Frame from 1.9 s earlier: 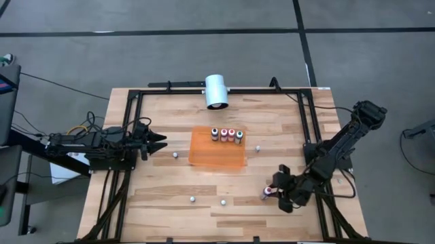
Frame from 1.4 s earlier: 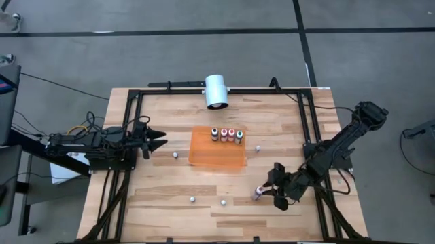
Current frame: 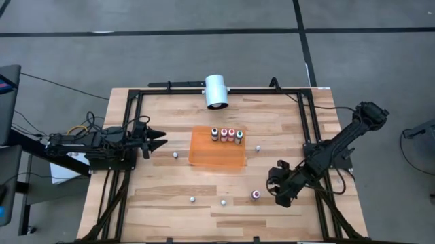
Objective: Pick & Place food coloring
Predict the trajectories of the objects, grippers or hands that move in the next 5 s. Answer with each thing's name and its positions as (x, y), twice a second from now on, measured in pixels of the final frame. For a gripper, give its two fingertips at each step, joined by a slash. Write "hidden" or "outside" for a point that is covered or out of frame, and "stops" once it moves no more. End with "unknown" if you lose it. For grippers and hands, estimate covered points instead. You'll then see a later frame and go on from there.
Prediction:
purple food coloring bottle: (255, 196) (255, 196) (255, 196) (255, 196) (255, 196) (254, 195) (252, 192) (249, 188) (244, 180) (235, 167) (226, 153)
robot's left gripper: (166, 134)/(168, 141) (166, 134)/(168, 141) (166, 134)/(168, 141) (166, 134)/(168, 141) (166, 133)/(168, 140) (166, 133)/(168, 140) (166, 133)/(168, 140) (166, 133)/(168, 139) (166, 132)/(167, 137) (162, 122)/(165, 127) (167, 128)/(167, 133)
robot's right gripper: (269, 191)/(269, 185) (267, 191)/(268, 181) (265, 196)/(264, 185) (263, 196)/(262, 184) (259, 201)/(258, 190) (253, 198)/(253, 187) (253, 197)/(252, 186) (250, 192)/(250, 186) (239, 184)/(239, 178) (225, 160)/(226, 153) (221, 148)/(222, 142)

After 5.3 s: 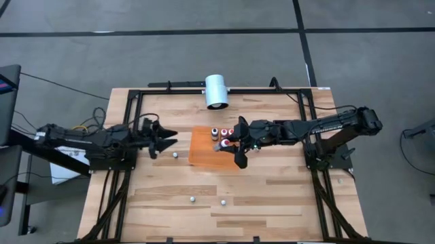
purple food coloring bottle: (221, 145) (221, 145) (221, 145) (220, 145) (219, 146) (217, 146) (217, 146) (217, 146) (217, 147) (216, 148) (212, 141)
robot's left gripper: (178, 133)/(177, 140) (204, 135)/(205, 145) (216, 132)/(216, 144) (224, 134)/(224, 146) (224, 134)/(225, 146) (224, 135)/(224, 147) (225, 136)/(225, 147) (225, 138)/(225, 147) (228, 144)/(228, 148) (228, 143)/(228, 145) (224, 142)/(224, 144)

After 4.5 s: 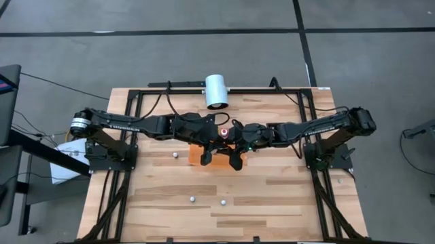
purple food coloring bottle: (216, 148) (212, 141) (208, 134) (205, 131) (202, 131) (204, 133) stops
robot's left gripper: (228, 143)/(228, 145) (224, 142)/(224, 144) (218, 128)/(218, 130) (207, 119)/(208, 121) (205, 120)/(206, 121) (202, 121)/(203, 122) (208, 122)/(209, 124) stops
robot's right gripper: (217, 151)/(218, 145) (219, 155)/(220, 147) (227, 162)/(228, 153) (233, 168)/(234, 159) (241, 173)/(242, 165) (248, 168)/(251, 160) (254, 176)/(257, 168) stops

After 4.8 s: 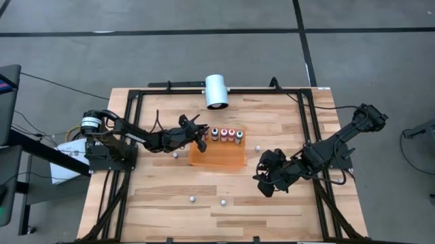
robot's left gripper: (208, 125)/(209, 126) (209, 127)/(210, 128) (208, 125)/(209, 127) (207, 124)/(210, 127) (203, 114)/(208, 120) (183, 115)/(188, 122) (171, 120)/(175, 125) (172, 122)/(176, 128) (174, 128)/(177, 134) (173, 131)/(174, 139) (171, 137)/(171, 144)
robot's right gripper: (254, 177)/(258, 169) (254, 177)/(257, 169) (254, 177)/(257, 169) (253, 175)/(256, 167) (253, 174)/(257, 167) (267, 160)/(272, 152) (279, 143)/(282, 135) (285, 130)/(289, 122) (283, 133)/(286, 125) (286, 134)/(287, 126) (278, 147)/(278, 140)

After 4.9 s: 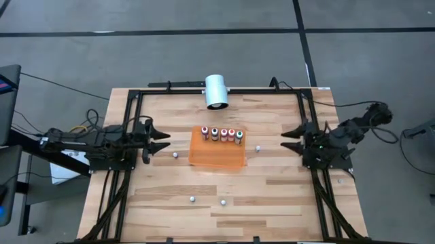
robot's right gripper: (280, 144)/(281, 136) (272, 152)/(273, 144) (264, 151)/(267, 145) (258, 153)/(261, 148) (257, 153)/(260, 148) (261, 155)/(262, 151) (259, 154)/(261, 149) (257, 150)/(260, 143) stops

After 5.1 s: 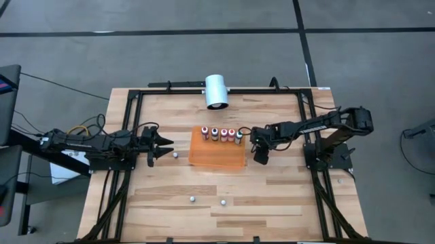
robot's right gripper: (257, 150)/(258, 146) (257, 151)/(258, 147) (254, 150)/(256, 145) (257, 150)/(258, 146) (257, 150)/(258, 146) (257, 150)/(258, 146) (254, 148)/(255, 145) (254, 147)/(255, 144) (242, 149)/(242, 146) (239, 146)/(241, 143) (233, 152)/(235, 149)

